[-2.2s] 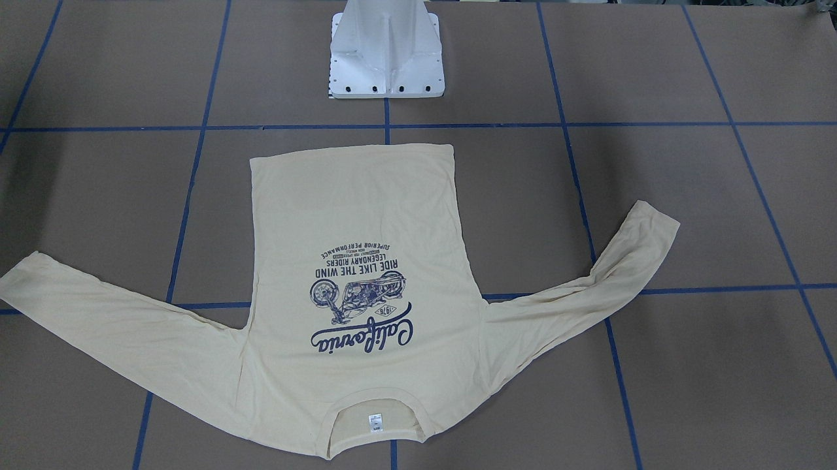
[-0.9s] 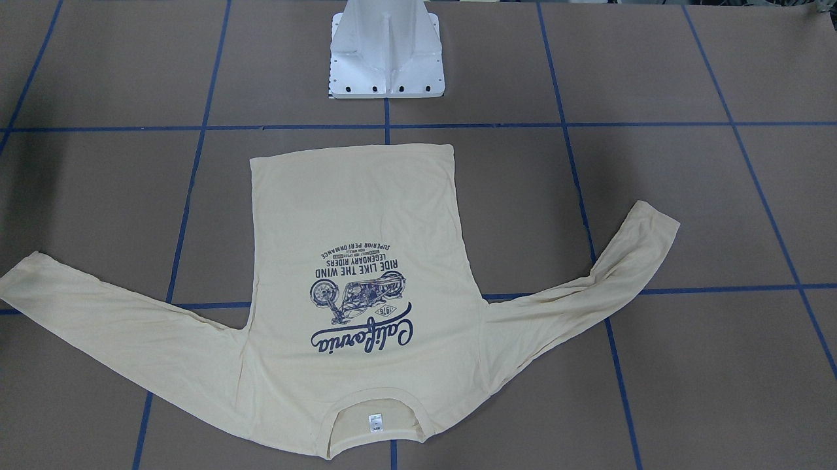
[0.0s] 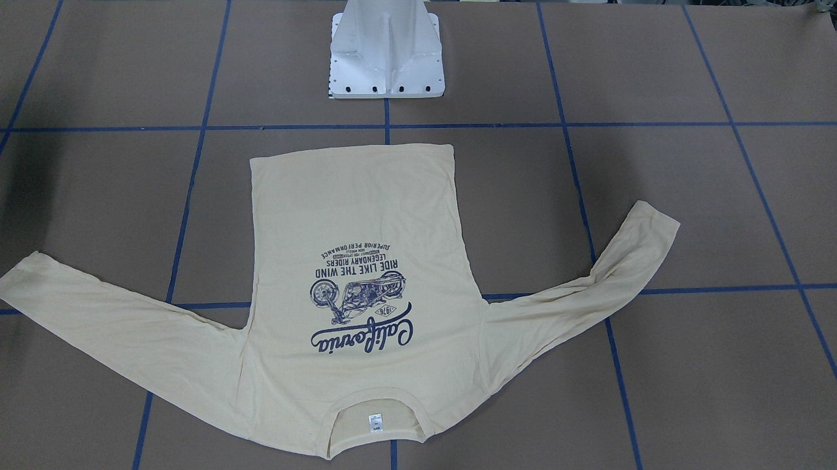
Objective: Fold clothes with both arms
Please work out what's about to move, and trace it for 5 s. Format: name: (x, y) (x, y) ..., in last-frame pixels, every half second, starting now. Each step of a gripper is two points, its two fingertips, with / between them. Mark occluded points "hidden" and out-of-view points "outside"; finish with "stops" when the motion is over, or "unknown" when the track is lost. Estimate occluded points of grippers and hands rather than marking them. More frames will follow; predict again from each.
robot's left gripper: outside outside/(822, 245) stops
robot's right gripper: outside (11, 269)/outside (29, 270)/outside (44, 267)/outside (44, 266)/outside (41, 268)/outside (36, 270)/(6, 273) (35, 271)/(7, 273) (33, 273)/(15, 275) (25, 276)/(24, 276) (25, 279)/(24, 279)

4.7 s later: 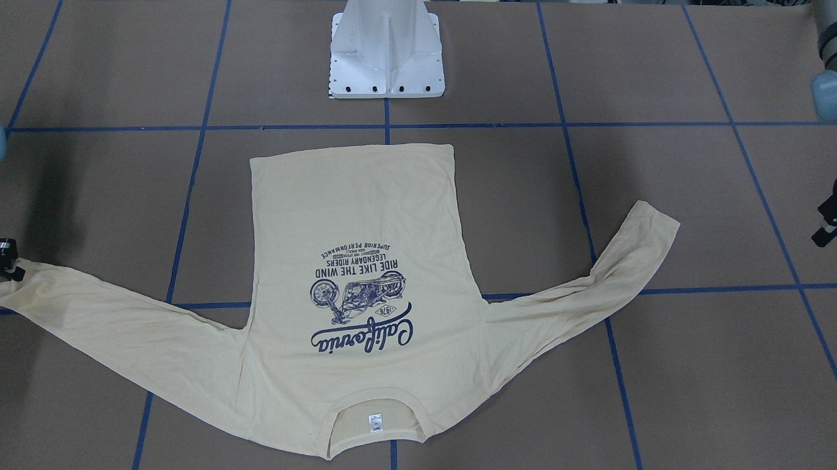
cream long-sleeve printed shirt: (351, 313) (360, 313) (370, 313) (377, 311) (383, 308) stops
robot's left gripper: outside/(818, 245) outside/(818, 246) outside/(818, 246) outside/(818, 246) outside/(818, 247) outside/(819, 248) outside/(819, 249) outside/(818, 250) outside/(819, 252) outside/(814, 253) (778, 249)/(735, 247)
robot's right gripper: (22, 277)/(21, 278) (49, 290)/(47, 290) (164, 307)/(163, 307) (253, 314)/(252, 314) (360, 314)/(359, 315) (436, 299)/(435, 299) (442, 287)/(441, 288) (456, 289)/(453, 289) (491, 306)/(477, 305) (499, 297)/(449, 295) (407, 279)/(355, 279)

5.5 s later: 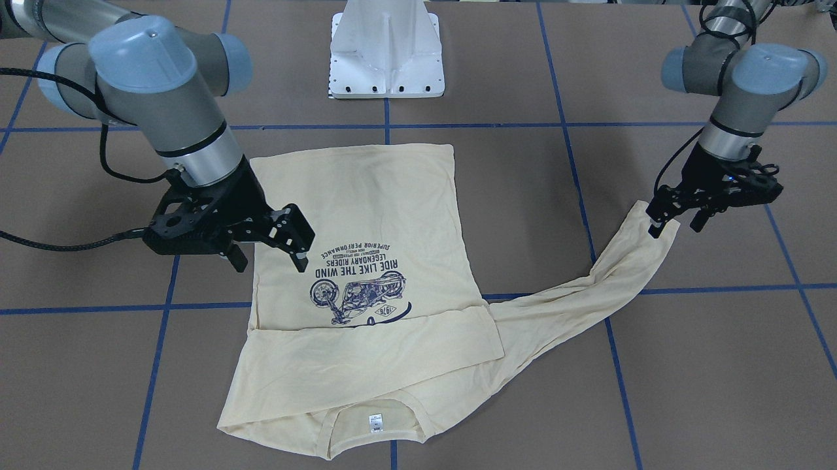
robot's left gripper: (693, 232)/(654, 237) (689, 225)/(650, 234) (687, 223)/(649, 232) (678, 220)/(640, 229) (675, 221)/(640, 229) (673, 222)/(640, 229) (673, 221)/(640, 229) (676, 220)/(645, 227) (667, 223)/(649, 227) (650, 220)/(649, 221) (625, 206)/(624, 206)
robot's right gripper: (303, 269)/(248, 269) (264, 262)/(206, 263) stops

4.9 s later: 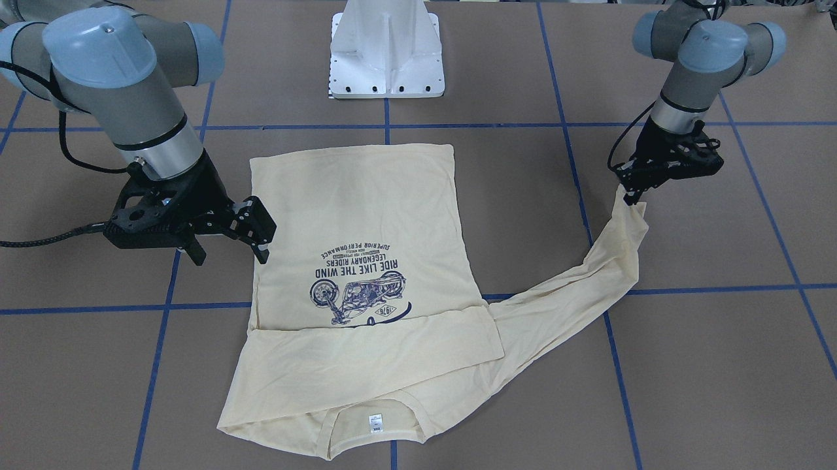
cream long-sleeve printed shirt: (386, 305) (384, 306) (382, 307) (371, 305) (366, 305) stops
robot's left gripper: (630, 205)/(629, 205) (614, 240)/(613, 240) (590, 263)/(589, 263) (500, 218)/(499, 218) (376, 158)/(375, 158) (335, 212)/(334, 212) (352, 286)/(351, 287) (311, 281)/(310, 281) (284, 258)/(283, 258) (290, 272)/(289, 272) (296, 266)/(272, 270)
robot's right gripper: (264, 260)/(206, 262) (240, 259)/(182, 259) (164, 243)/(106, 243) (140, 236)/(80, 236) (138, 238)/(79, 237) (138, 238)/(78, 237) (138, 238)/(78, 237) (138, 239)/(78, 238) stops

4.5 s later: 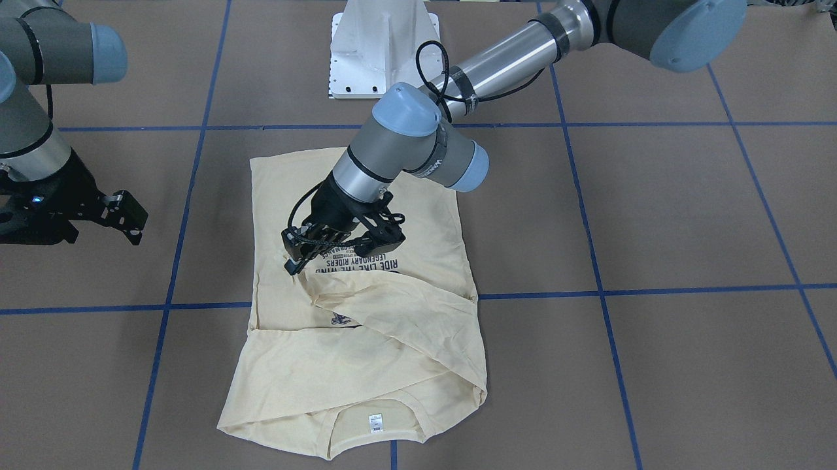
robot's left gripper: (290, 271)/(289, 272) (296, 266)/(274, 270) (310, 254)/(268, 257) (373, 231)/(334, 232) (443, 204)/(406, 203) (467, 196)/(433, 192) (467, 191)/(434, 186) (464, 190)/(431, 185) stops
robot's right gripper: (138, 241)/(78, 240) (137, 245)/(78, 243) (139, 247)/(80, 245) (156, 237)/(100, 235) (200, 209)/(151, 210) (255, 172)/(216, 177) (283, 160)/(245, 165) (280, 163)/(242, 167) (276, 168)/(240, 171) (278, 166)/(243, 169) (279, 165)/(248, 167)

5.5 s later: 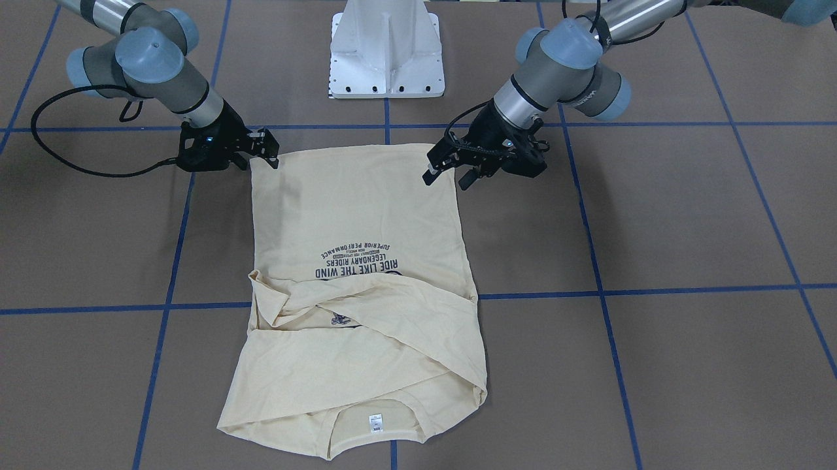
robot's left gripper: (459, 189)/(426, 183) (458, 189)/(425, 183) (458, 189)/(425, 183) (460, 188)/(427, 183) (450, 164)/(415, 167) (451, 160)/(416, 163) (460, 161)/(423, 164) stops
robot's right gripper: (277, 167)/(248, 168) (275, 167)/(250, 169) (266, 167)/(264, 167) stops

